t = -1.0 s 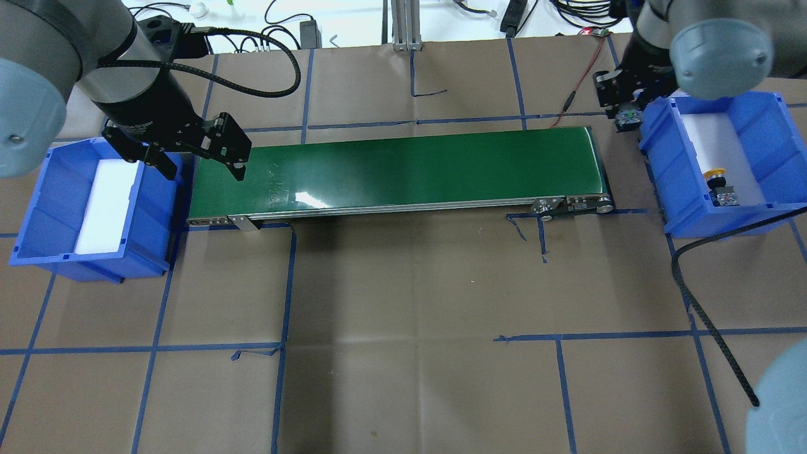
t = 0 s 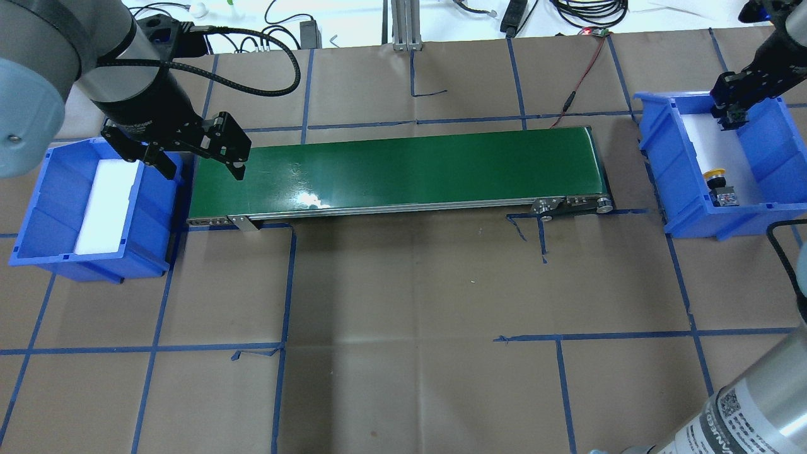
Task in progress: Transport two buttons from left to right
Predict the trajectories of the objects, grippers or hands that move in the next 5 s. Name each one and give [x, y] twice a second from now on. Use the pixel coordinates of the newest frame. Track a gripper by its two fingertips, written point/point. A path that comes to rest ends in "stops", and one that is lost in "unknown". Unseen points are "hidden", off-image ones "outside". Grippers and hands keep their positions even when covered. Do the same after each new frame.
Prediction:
red-capped push button: [730, 116] [711, 131] [703, 140] stops
robot's right gripper: [718, 111]/[739, 109] [699, 132]/[718, 129] [694, 143]/[712, 140] [691, 133]/[730, 126] [715, 98]/[763, 88] [719, 58]/[777, 44] [611, 82]/[673, 79] [540, 128]/[604, 127] [536, 133]/[600, 133] [540, 128]/[607, 128] [540, 130]/[607, 130]

